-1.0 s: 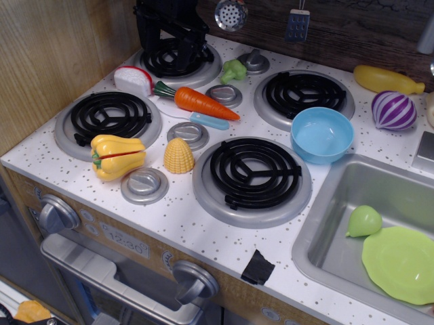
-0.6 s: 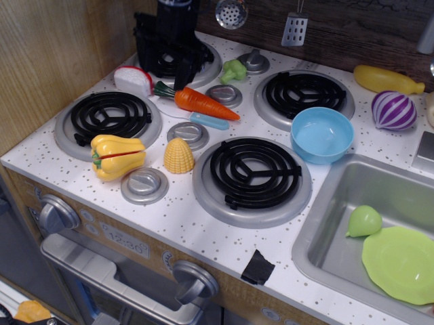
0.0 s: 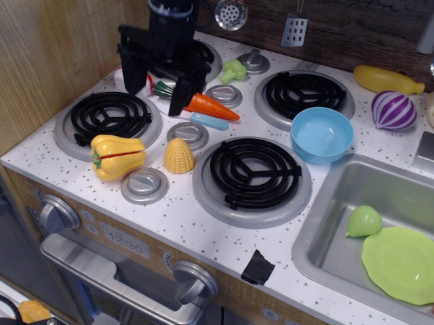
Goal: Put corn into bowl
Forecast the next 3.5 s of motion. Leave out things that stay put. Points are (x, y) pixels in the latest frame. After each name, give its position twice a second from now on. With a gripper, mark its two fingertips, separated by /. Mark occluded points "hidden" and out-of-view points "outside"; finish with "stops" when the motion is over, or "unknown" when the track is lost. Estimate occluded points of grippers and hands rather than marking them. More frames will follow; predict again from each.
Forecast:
yellow toy corn: (178, 156) (178, 156) (178, 156) (176, 159) (186, 108) (264, 88) (300, 100) (337, 129)
light blue bowl: (322, 135) (322, 135) (322, 135) (322, 135) (322, 135) (322, 135) (322, 135) (339, 139)
black robot gripper: (134, 94)/(174, 115) (144, 126)/(181, 144) (156, 142)/(195, 158) (160, 152)/(187, 164) (169, 101)/(200, 113) (246, 85)/(280, 92) (283, 99)/(318, 105) (291, 106)/(338, 111)

